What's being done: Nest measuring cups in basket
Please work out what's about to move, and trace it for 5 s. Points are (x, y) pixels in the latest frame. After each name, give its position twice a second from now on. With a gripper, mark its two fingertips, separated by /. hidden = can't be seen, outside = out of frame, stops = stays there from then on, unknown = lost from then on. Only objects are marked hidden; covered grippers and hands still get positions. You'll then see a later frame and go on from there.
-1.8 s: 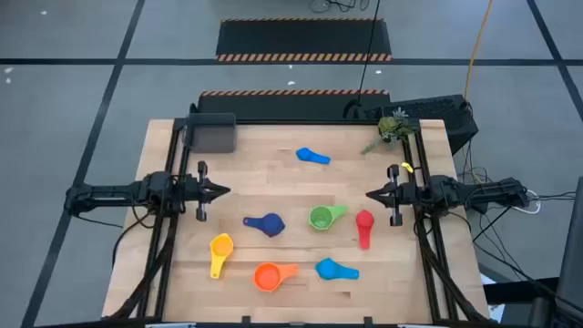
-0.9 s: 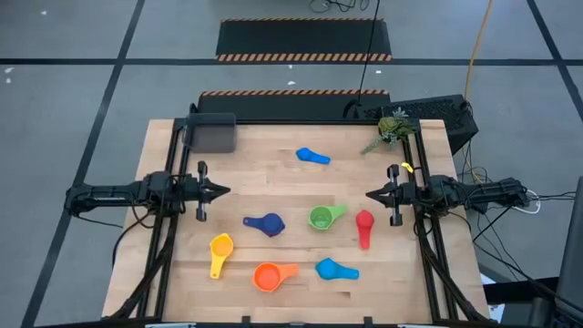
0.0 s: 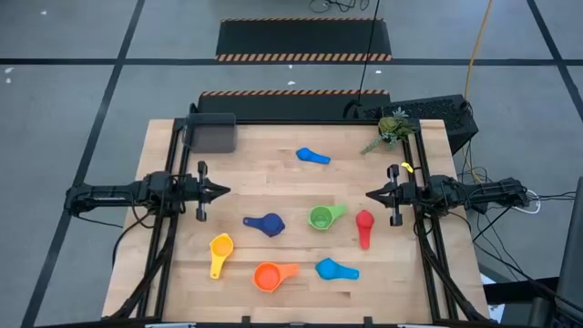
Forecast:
robot's left gripper: (231, 190)/(231, 192) (231, 190)/(231, 192) (231, 190)/(231, 192) (231, 190)/(231, 192) (231, 190)/(231, 191) (230, 189)/(230, 190) (229, 190)/(229, 191) (229, 198)/(229, 199) (250, 211)/(250, 212) stops
robot's right gripper: (365, 197)/(365, 197) (365, 197)/(365, 197) (365, 197)/(365, 197) (367, 195)/(367, 195) (356, 190)/(356, 190) (336, 183)/(336, 183) (331, 194)/(331, 194) (327, 207)/(327, 207) (328, 216)/(328, 216) (328, 223)/(329, 218) (332, 209)/(337, 196)

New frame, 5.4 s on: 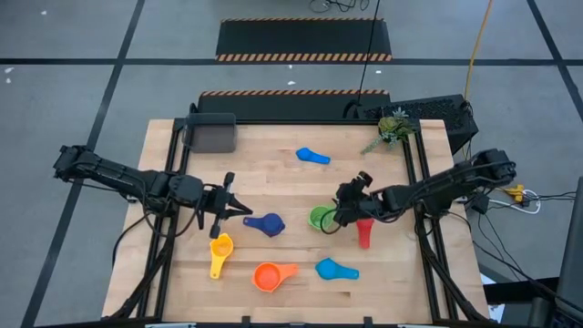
robot's left gripper: (253, 212)/(253, 214) (254, 211)/(254, 213) (254, 212)/(254, 213) (254, 212)/(254, 213) (265, 209)/(265, 210) (293, 217)/(293, 218) (310, 218)/(310, 219) (312, 208)/(312, 209) stops
robot's right gripper: (332, 198)/(339, 186) (336, 203)/(343, 191) (336, 214)/(341, 202) (338, 217)/(342, 204) (343, 238)/(346, 223) (344, 249)/(346, 234) (340, 249)/(340, 235) (340, 246)/(340, 232) (339, 240)/(339, 227) (343, 236)/(343, 224) (344, 235)/(343, 223)

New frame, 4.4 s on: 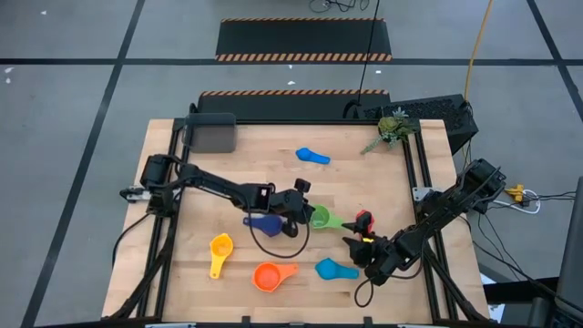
green measuring cup: (323, 218) (322, 217) (321, 217) (319, 217) (317, 216) (315, 216) (315, 216) (313, 214) (312, 213) (312, 214) (312, 222)
robot's left gripper: (314, 208)/(314, 209) (312, 211)/(312, 213) (313, 212)/(312, 213) (311, 208)/(310, 209) (311, 207)/(310, 208) (310, 205)/(310, 206) (310, 206)/(310, 207) (310, 206)/(310, 207) (311, 207)/(311, 208) (305, 197)/(305, 199) (286, 203)/(286, 204)
robot's right gripper: (342, 237)/(342, 225) (344, 235)/(344, 222) (337, 231)/(336, 221) (337, 226)/(336, 217) (332, 231)/(330, 224) (328, 235)/(326, 228) (328, 232)/(326, 228) (327, 229)/(326, 228) stops

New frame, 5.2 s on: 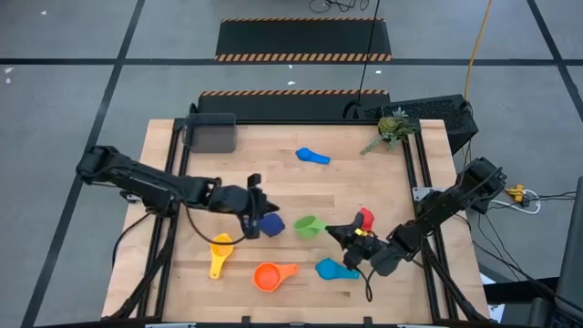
green measuring cup: (312, 227) (304, 244) (299, 263) (285, 275) (273, 279) (266, 275) (261, 272) stops
robot's left gripper: (280, 209)/(280, 210) (274, 222)/(274, 223) (265, 226)/(266, 227) (261, 231)/(262, 232) stops
robot's right gripper: (326, 228)/(326, 228) (322, 242)/(322, 242) (320, 260)/(320, 260) (310, 268)/(310, 268) (289, 269)/(289, 269) (276, 268)/(276, 268) (276, 264)/(276, 264) (276, 263)/(276, 263) (277, 264)/(277, 263) (278, 261)/(276, 259) (280, 260)/(275, 252)

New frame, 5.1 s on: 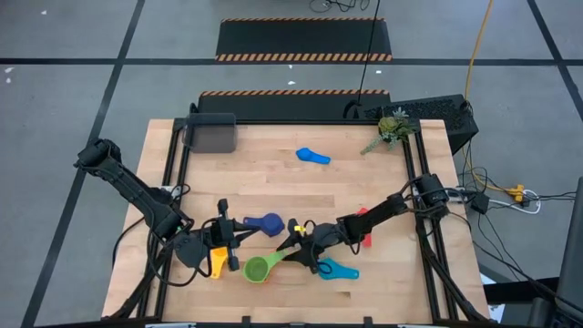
robot's left gripper: (260, 228)/(261, 229) (260, 228)/(261, 229) (263, 223)/(264, 224) (264, 223)/(265, 224) (264, 224)/(264, 225) (264, 224)/(264, 225) (264, 224)/(264, 225) (258, 221)/(258, 222) (257, 216)/(259, 225) (257, 216)/(259, 225) (247, 220)/(244, 232)
robot's right gripper: (280, 259)/(275, 250) (283, 254)/(278, 244) (281, 259)/(276, 248) (274, 265)/(267, 249) (276, 264)/(269, 249) (278, 263)/(273, 255) (278, 263)/(274, 255) (280, 264)/(275, 254) (296, 261)/(290, 248) (336, 253)/(332, 239) (342, 236)/(341, 222)

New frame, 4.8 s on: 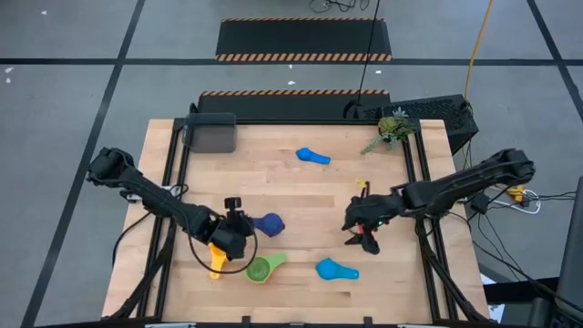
yellow measuring cup: (219, 254) (211, 274) (203, 293) (201, 301) stops
navy blue measuring cup: (267, 224) (267, 224) (267, 224) (267, 224) (269, 221) (271, 217) (274, 212) (280, 200) (288, 184) (300, 178) (314, 190)
robot's left gripper: (250, 219)/(251, 229) (247, 220)/(242, 230) (248, 217)/(244, 226) (244, 215)/(240, 223) (247, 215)/(242, 222) (246, 219)/(244, 221) (253, 222)/(253, 222) (260, 209)/(260, 210) (275, 198)/(275, 198) (294, 197)/(294, 197) (313, 212)/(313, 212)
robot's right gripper: (344, 243)/(341, 230) (341, 235)/(339, 222) (341, 235)/(339, 222) (341, 235)/(339, 222) (341, 235)/(339, 222) (341, 235)/(339, 222) (340, 233)/(338, 219) (330, 221)/(329, 206) (327, 209)/(329, 195) (321, 214)/(321, 199) (319, 218)/(317, 202)

